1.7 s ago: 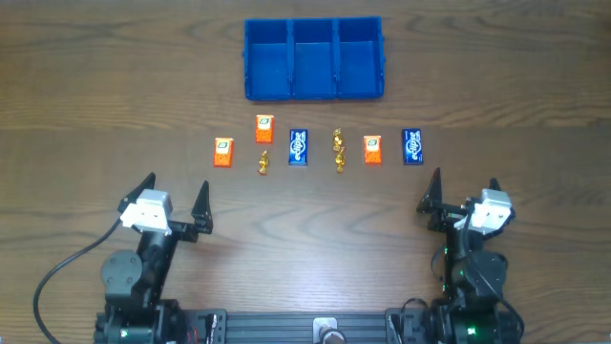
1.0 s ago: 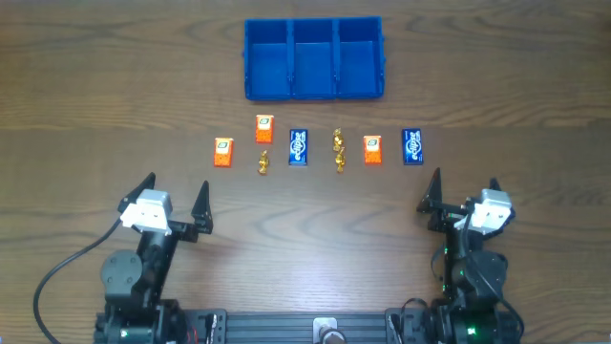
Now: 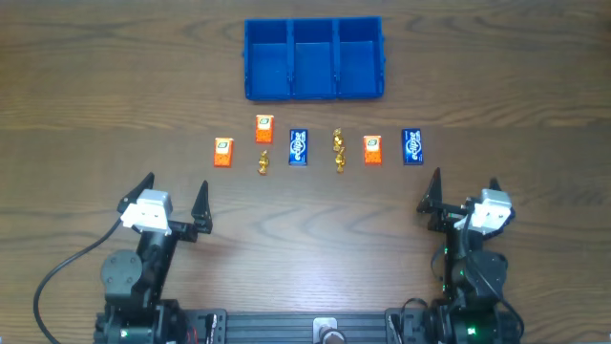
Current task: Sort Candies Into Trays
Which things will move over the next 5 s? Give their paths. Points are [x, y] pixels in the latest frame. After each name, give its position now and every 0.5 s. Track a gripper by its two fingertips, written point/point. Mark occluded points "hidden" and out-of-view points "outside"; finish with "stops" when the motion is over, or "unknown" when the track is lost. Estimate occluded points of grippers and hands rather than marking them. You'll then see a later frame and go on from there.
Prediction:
orange Tic Tac box: [223, 152] hidden hidden hidden [223, 152] hidden hidden hidden hidden [270, 71] [270, 71]
left gripper: [153, 173]/[206, 181] [166, 161]/[217, 166] [180, 149]/[227, 151] [192, 151]/[237, 153] [201, 151]/[241, 153] [208, 152]/[236, 153] [213, 146]/[232, 147] [233, 73]/[253, 74] [255, 40]/[275, 40] [254, 51]/[288, 51] [248, 63]/[295, 63]

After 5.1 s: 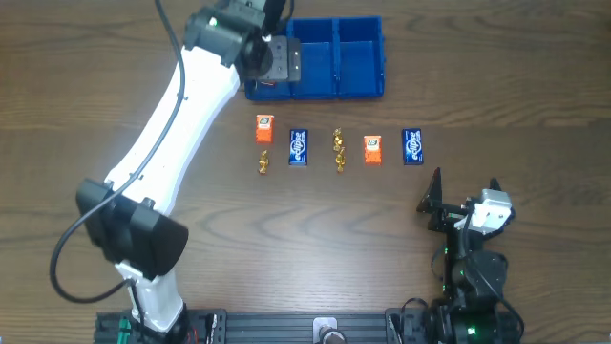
orange Tic Tac box: [264, 128] [264, 128] [264, 128] [265, 128] [266, 129] [267, 126] [268, 122] hidden hidden [265, 77] [264, 78]
left gripper: [247, 67]/[296, 67] [246, 115]/[291, 115] [246, 125]/[290, 125] [251, 126]/[284, 126] [255, 127]/[278, 127] [258, 123]/[277, 123] [259, 92]/[279, 92] [257, 41]/[278, 40] [254, 40]/[279, 39] [270, 62]/[301, 60] [309, 98]/[346, 97]

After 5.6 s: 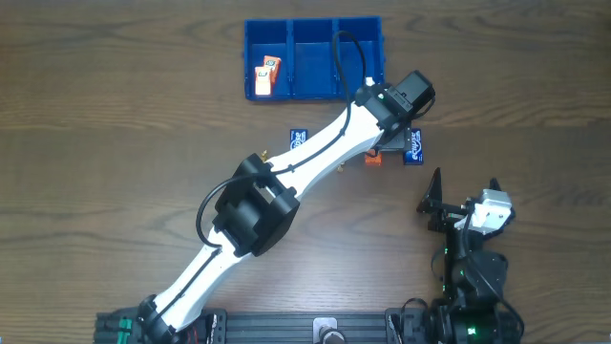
orange Tic Tac box: [372, 149] [372, 144] [372, 140] [368, 117] hidden [269, 51] [271, 71] [273, 80] stops
left gripper: [356, 142]/[400, 142] [359, 139]/[393, 139] [361, 135]/[386, 135] [339, 95]/[359, 94] [259, 24]/[280, 22] [258, 44]/[283, 43] [250, 45]/[290, 43] [228, 21]/[278, 19] [124, 47]/[185, 52] [101, 153]/[160, 147] [136, 175]/[190, 174]

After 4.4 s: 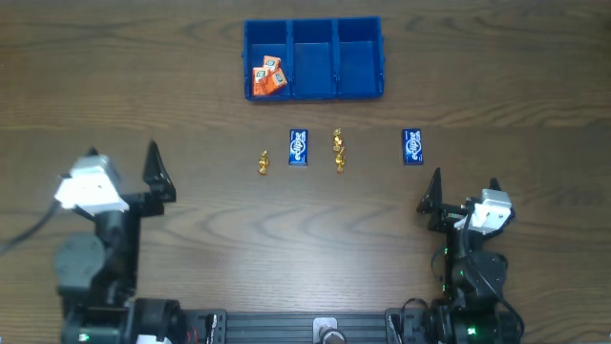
blue Eclipse gum pack: [412, 146] [412, 146] [412, 146] [412, 146] [412, 146] [412, 146] [412, 146] [412, 146] [412, 146] [411, 146] [403, 129]
left gripper: [93, 147]/[153, 140] [136, 175]/[190, 174] stops
right gripper: [438, 168]/[494, 178] [438, 168]/[494, 178] [438, 168]/[494, 178] [438, 168]/[494, 178] [436, 168]/[492, 178] [415, 141]/[466, 144] [390, 142]/[435, 142] [387, 145]/[431, 145] [388, 144]/[430, 144] [398, 143]/[422, 143] [393, 128]/[412, 128]

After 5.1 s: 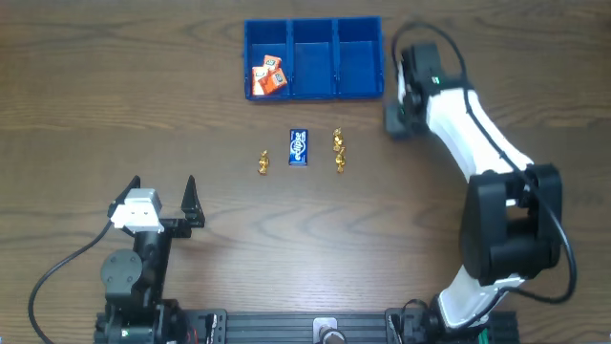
blue Eclipse gum pack: [401, 124] hidden hidden hidden hidden [313, 73] [313, 73] [313, 73] [313, 73] [313, 73] hidden
right gripper: [391, 124]/[411, 124] [337, 81]/[357, 81] [302, 58]/[326, 58] [295, 69]/[329, 69] [281, 100]/[321, 99] [267, 130]/[313, 128] [266, 140]/[310, 139] [273, 145]/[315, 143] [290, 144]/[309, 143] [296, 71]/[317, 70] [299, 50]/[320, 49]

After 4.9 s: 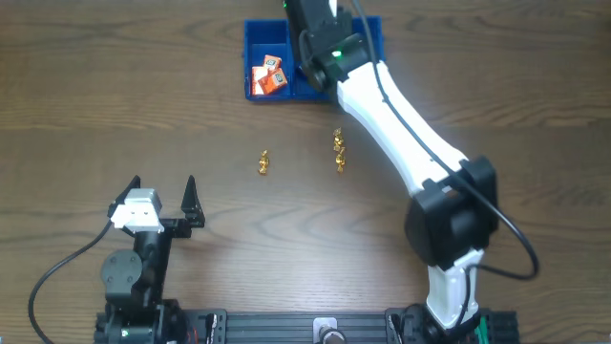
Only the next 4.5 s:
right gripper: [300, 48]/[321, 47] [296, 57]/[316, 56] [282, 59]/[326, 57] [268, 96]/[312, 94] [254, 134]/[298, 130] [244, 163]/[285, 160] [250, 163]/[277, 160] [255, 163]/[269, 161] [257, 163]/[266, 161] [260, 154]/[270, 152]

